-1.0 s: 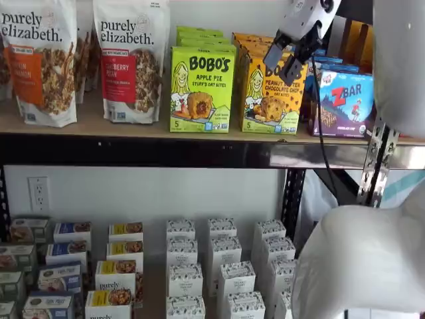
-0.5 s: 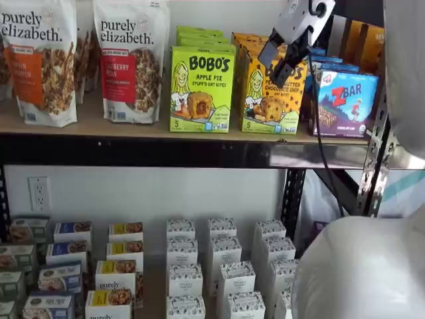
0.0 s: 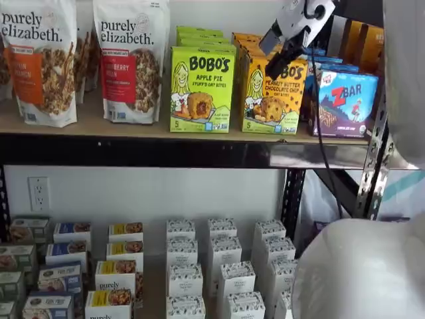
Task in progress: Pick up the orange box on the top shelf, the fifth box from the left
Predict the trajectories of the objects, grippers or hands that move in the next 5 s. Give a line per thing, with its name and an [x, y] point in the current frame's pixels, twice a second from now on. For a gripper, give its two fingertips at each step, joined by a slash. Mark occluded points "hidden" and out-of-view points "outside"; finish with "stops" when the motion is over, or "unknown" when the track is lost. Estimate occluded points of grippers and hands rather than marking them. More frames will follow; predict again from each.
robot gripper: [263, 51]/[271, 76] [270, 44]/[276, 71] [273, 41]/[278, 67] [278, 46]/[286, 69] [278, 43]/[284, 66] [273, 41]/[278, 65] [271, 46]/[277, 70] [269, 51]/[277, 75] [268, 53]/[278, 76] [268, 56]/[278, 78] [269, 60]/[279, 84]

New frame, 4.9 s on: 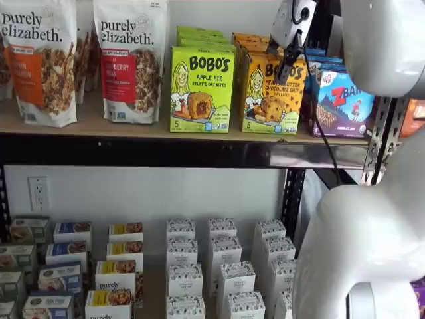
robot gripper: [269, 60]/[280, 83] [268, 63]/[278, 87] [269, 65]/[277, 89] [269, 68]/[277, 91] [270, 70]/[276, 92] [269, 72]/[274, 92] [269, 74]/[273, 91] stops

